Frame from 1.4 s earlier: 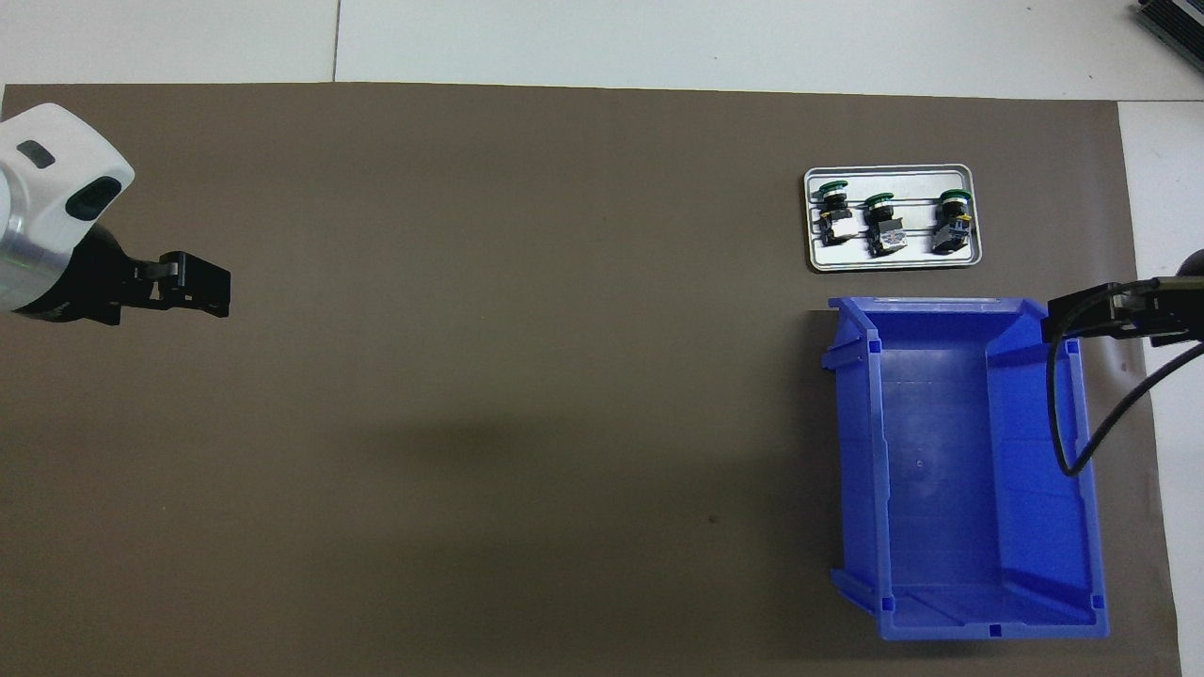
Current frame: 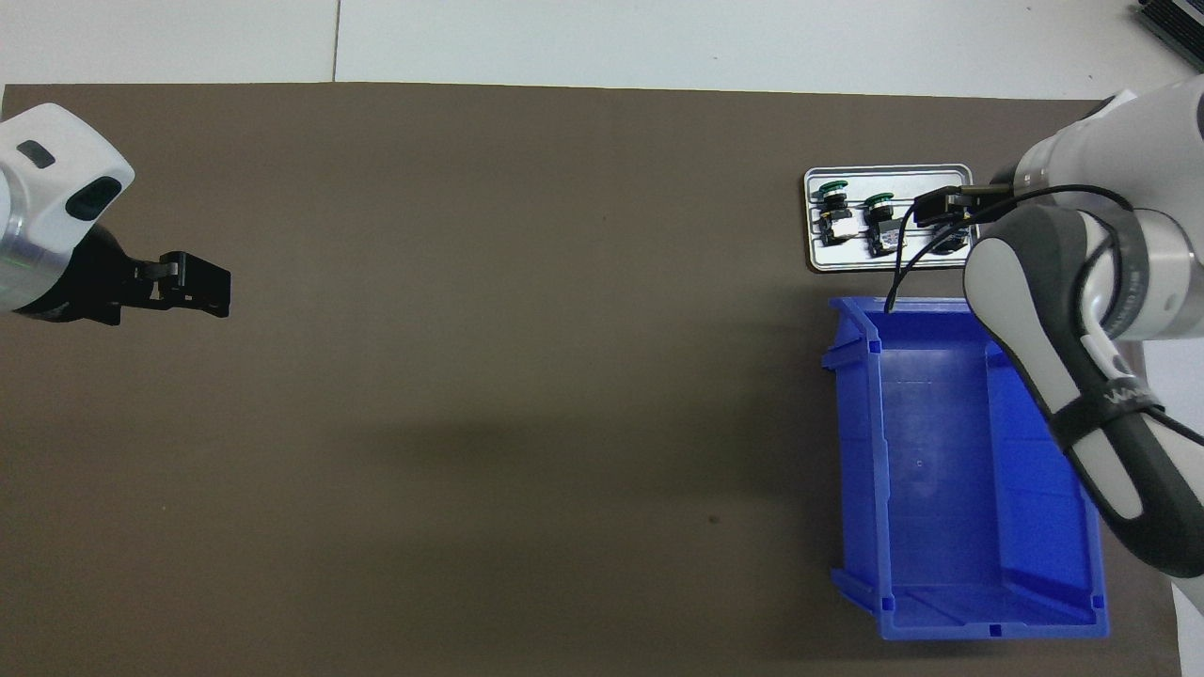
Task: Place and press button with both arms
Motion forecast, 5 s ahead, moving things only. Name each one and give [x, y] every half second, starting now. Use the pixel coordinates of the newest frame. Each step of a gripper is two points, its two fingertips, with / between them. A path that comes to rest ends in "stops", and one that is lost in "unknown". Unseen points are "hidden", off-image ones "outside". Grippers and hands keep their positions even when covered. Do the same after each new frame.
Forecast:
green push button: [882, 224] [882, 224] [882, 224] [882, 224] [888, 218] hidden hidden hidden [553, 366] [541, 366] [536, 372]
robot's left gripper: [217, 303]/[115, 311] [217, 303]/[115, 311] [217, 303]/[115, 311] [217, 303]/[115, 311] [217, 303]/[115, 311] [217, 303]/[115, 311] [217, 303]/[115, 311] [217, 303]/[115, 311] [222, 304]/[119, 311] [245, 308]/[143, 312] [266, 307]/[164, 307]
robot's right gripper: [1005, 220]/[927, 219] [953, 222]/[887, 223] [937, 227]/[879, 230] [923, 231]/[879, 233] [911, 221]/[883, 224] [942, 195]/[907, 191] [809, 242]/[785, 216] [630, 320]/[623, 287] [535, 386]/[534, 356] [523, 382]/[524, 352] [525, 399]/[518, 339]

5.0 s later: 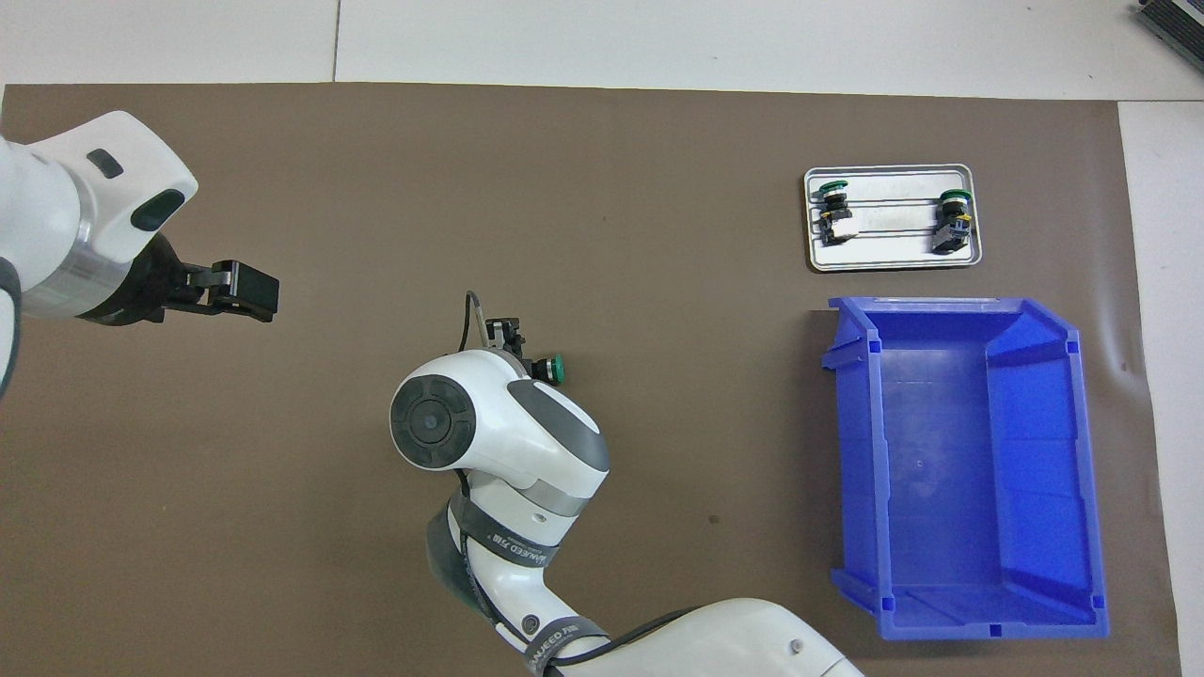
green push button: [536, 372] [536, 372] [536, 372] [536, 372] hidden hidden hidden hidden hidden hidden [535, 336]
robot's left gripper: [263, 307]/[161, 309] [324, 296]/[230, 285] [453, 320]/[381, 277] [526, 361]/[484, 299] [566, 395]/[542, 336] [564, 397]/[546, 337] [567, 397]/[549, 340] [568, 399]/[554, 351] [567, 386]/[559, 360] [559, 378]/[551, 352] [552, 342]/[541, 318]
robot's right gripper: [524, 399]/[519, 344] [660, 349]/[631, 277] [873, 302]/[809, 250] [1018, 312]/[936, 274] [1150, 306]/[1050, 277] outside/[1096, 321] [1192, 345]/[1085, 336] stops

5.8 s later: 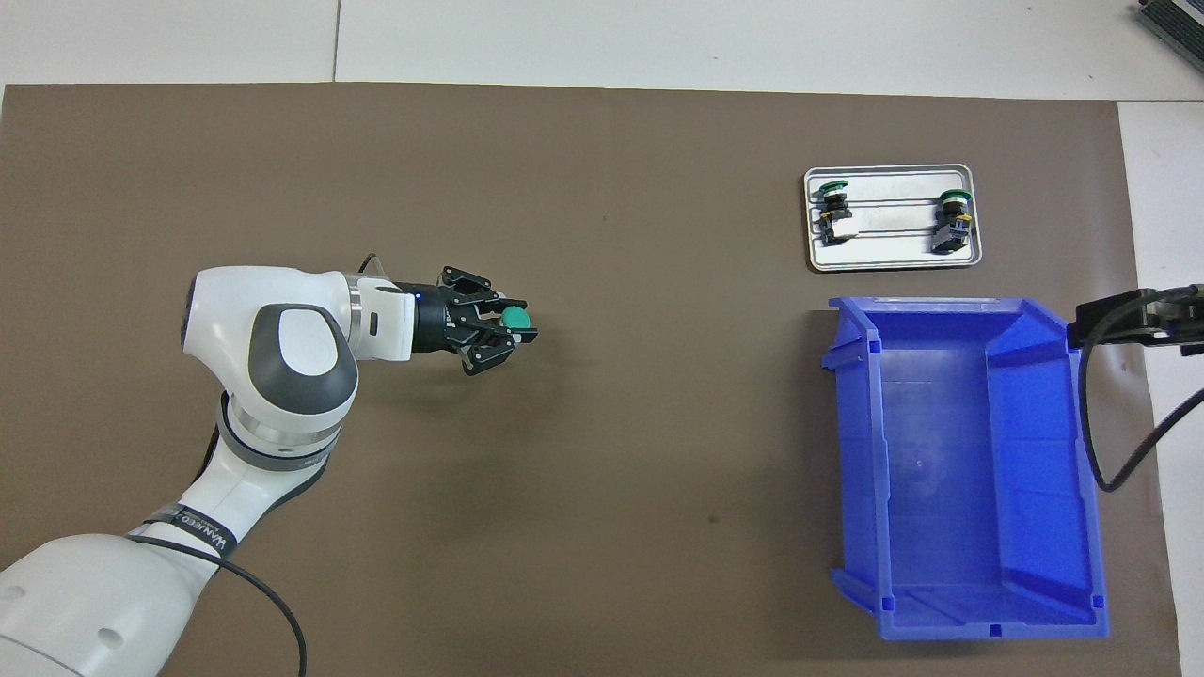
green push button: [515, 323] [497, 346] [483, 360] [479, 362] [486, 361] [495, 363] [502, 366] [498, 373] stops
robot's left gripper: [532, 329]/[523, 305] [508, 352]/[498, 327] [486, 366]/[478, 341] [493, 365]/[485, 340] [499, 361]/[490, 338] [515, 369]/[507, 345] [516, 368]/[508, 345] [516, 370]/[506, 343] [511, 377]/[495, 333] [505, 349]/[487, 305] [531, 281]/[494, 248]

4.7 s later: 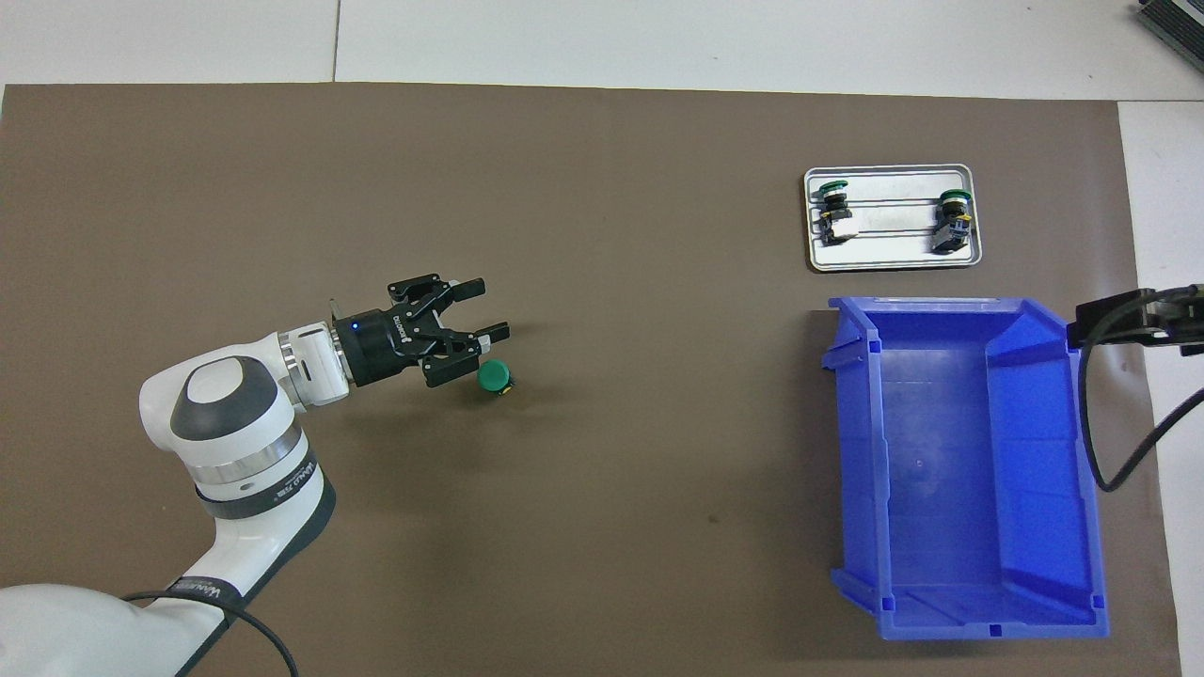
robot's left gripper: [504, 323]/[481, 282] [538, 278]/[495, 247] [550, 288]/[497, 263] [575, 275]/[516, 257] [587, 243]/[527, 231] [588, 239]/[527, 226] [585, 234]/[522, 221] [587, 236]/[514, 217] [561, 208]/[482, 169] [455, 178]/[383, 113] [401, 247]/[355, 166]

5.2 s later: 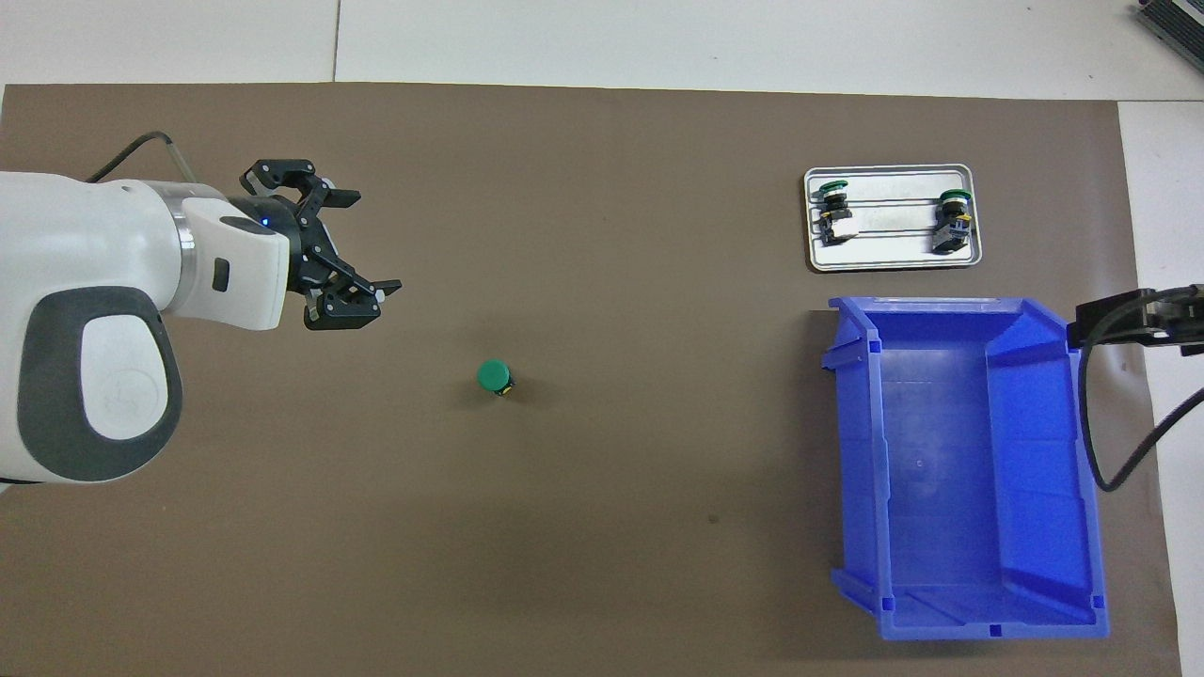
robot's left gripper: [390, 282]/[352, 202] [343, 345]/[282, 285] [282, 372]/[188, 347] [263, 344]/[156, 337] [274, 331]/[178, 334] [295, 332]/[200, 335] [365, 369]/[340, 367] [464, 372]/[463, 372] [479, 366]/[478, 366] [488, 373]/[488, 373] [493, 376]/[493, 376]

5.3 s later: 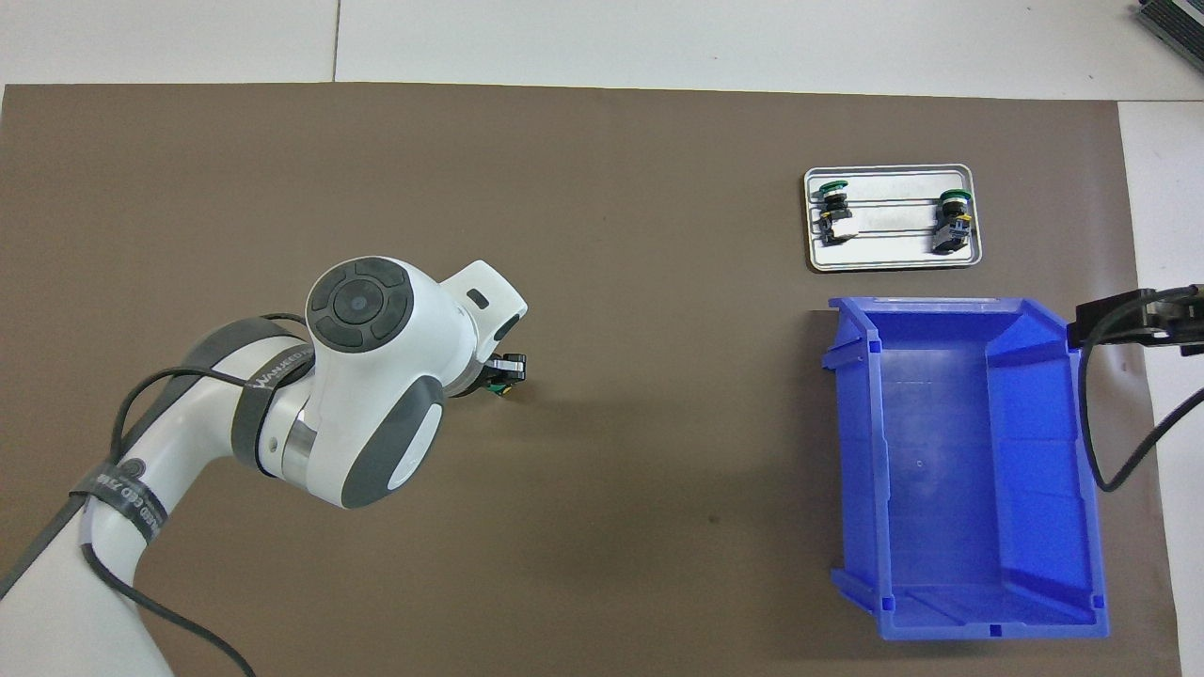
green push button: [495, 378] [495, 378] [495, 378] [495, 378] [495, 378] hidden hidden hidden hidden [622, 259] [798, 203]
robot's left gripper: [485, 375]/[484, 375] [388, 323]/[377, 324] [224, 309]/[156, 314] [201, 329]/[98, 336] stops
robot's right gripper: [1184, 342]/[1076, 336] [1184, 342]/[1076, 336] [1187, 342]/[1080, 336] [945, 321]/[848, 328] [656, 339]/[574, 354] [550, 352]/[478, 371] [530, 362]/[465, 385] [524, 370]/[470, 393] [511, 366]/[489, 375] [624, 267]/[597, 272] [891, 233]/[861, 241]

